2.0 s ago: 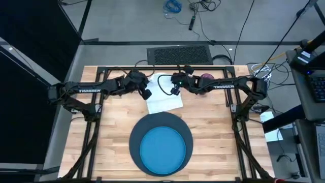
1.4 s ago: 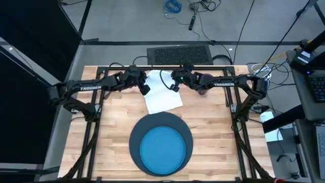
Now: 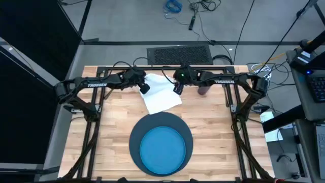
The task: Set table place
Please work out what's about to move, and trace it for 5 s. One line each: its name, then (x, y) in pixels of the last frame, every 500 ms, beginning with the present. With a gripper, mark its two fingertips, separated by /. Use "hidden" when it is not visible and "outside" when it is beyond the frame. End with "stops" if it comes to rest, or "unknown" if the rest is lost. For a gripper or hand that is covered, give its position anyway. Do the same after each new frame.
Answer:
left gripper: (144, 75)/(145, 77) (142, 78)/(143, 80) (143, 73)/(144, 75) (129, 65)/(131, 67) (121, 64)/(125, 71) (130, 73)/(138, 84) (132, 76)/(139, 87) (134, 80)/(141, 89) (136, 82)/(142, 91) (138, 80)/(143, 89) (139, 79)/(145, 88)
right gripper: (178, 73)/(174, 80) (171, 83)/(168, 90) (171, 83)/(168, 90) (171, 83)/(168, 90) (171, 83)/(168, 90) (171, 83)/(168, 90) (171, 83)/(168, 90) (171, 83)/(168, 90) (171, 83)/(168, 90) (170, 84)/(167, 89) (168, 85)/(167, 88)

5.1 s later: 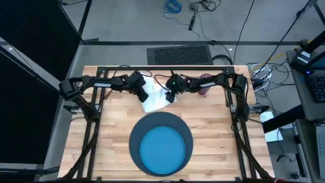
left gripper: (139, 78)/(145, 87) (141, 79)/(147, 87) (144, 80)/(149, 87) (145, 84)/(150, 90) (146, 84)/(150, 89) (148, 84)/(150, 87) (149, 84)/(150, 86) (147, 78)/(149, 80) (145, 76)/(147, 78) (141, 88)/(145, 94) (137, 98)/(142, 104)
right gripper: (168, 85)/(167, 87) (168, 85)/(167, 87) (168, 85)/(167, 87) (168, 85)/(167, 87) (168, 85)/(167, 87) (168, 85)/(167, 87) (168, 85)/(167, 87) (167, 87)/(166, 89) (165, 89)/(164, 91) (165, 89)/(164, 91) (159, 89)/(157, 95)

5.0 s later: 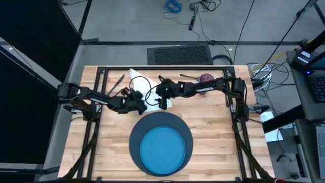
left gripper: (137, 98)/(142, 104) (139, 99)/(143, 106) (138, 99)/(143, 106) (138, 99)/(143, 106) (138, 100)/(143, 106) (139, 101)/(143, 106) (139, 103)/(142, 107) (140, 105)/(141, 107) stops
right gripper: (159, 89)/(157, 95) (160, 81)/(158, 89) (160, 81)/(158, 89) (161, 82)/(159, 90) (161, 82)/(159, 90) (161, 82)/(159, 89) (161, 82)/(158, 89) (161, 81)/(158, 88) (157, 83)/(154, 90) (157, 86)/(155, 90) (158, 83)/(157, 85)

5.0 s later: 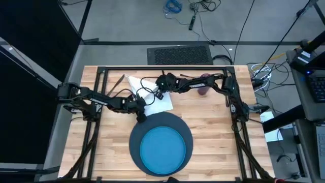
white napkin: (150, 96) (153, 94) (155, 94) (155, 94) (155, 94) (155, 93) (156, 92) stops
right gripper: (158, 83)/(157, 85) (162, 72)/(161, 74) (169, 62)/(166, 69) (163, 71)/(160, 78) (156, 82)/(154, 88) (156, 82)/(155, 84) (161, 70)/(160, 72) (167, 64)/(166, 67) (167, 64)/(164, 71) (162, 79)/(159, 88) (162, 89)/(161, 98)

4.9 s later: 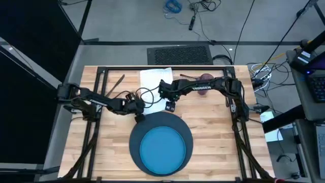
left gripper: (142, 105)/(143, 107) (142, 105)/(143, 107) (142, 105)/(143, 107) (142, 105)/(143, 107) (142, 105)/(143, 107) (142, 103)/(143, 107) (144, 102)/(146, 109) (142, 100)/(146, 110) (138, 99)/(142, 109) (140, 99)/(144, 109) (142, 100)/(146, 110)
right gripper: (162, 88)/(160, 97) (165, 91)/(163, 100) (163, 94)/(162, 103) (162, 96)/(161, 104) (161, 99)/(161, 103) (161, 102)/(161, 104) (161, 103)/(161, 105) (161, 102)/(161, 104) stops

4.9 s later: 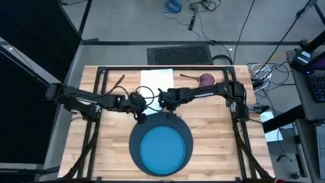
white napkin: (157, 92) (157, 92) (157, 92) (157, 92) (157, 92) (157, 92) (157, 91) (161, 88) (160, 87) (160, 85) (160, 84)
left gripper: (142, 100)/(145, 109) (145, 104)/(148, 113) (145, 104)/(148, 114) (144, 105)/(146, 114) (144, 106)/(146, 113) (145, 107)/(147, 112) (147, 107)/(148, 109) (147, 104)/(148, 106) (145, 99)/(146, 101) (145, 93)/(146, 95) (146, 87)/(147, 89)
right gripper: (160, 100)/(160, 102) (160, 100)/(160, 102) (160, 100)/(160, 102) (160, 100)/(160, 102) (160, 100)/(160, 102) (161, 100)/(161, 102) (163, 100)/(163, 102) (166, 97)/(166, 99) (167, 95)/(167, 97) (168, 88)/(168, 90) (168, 83)/(168, 85)

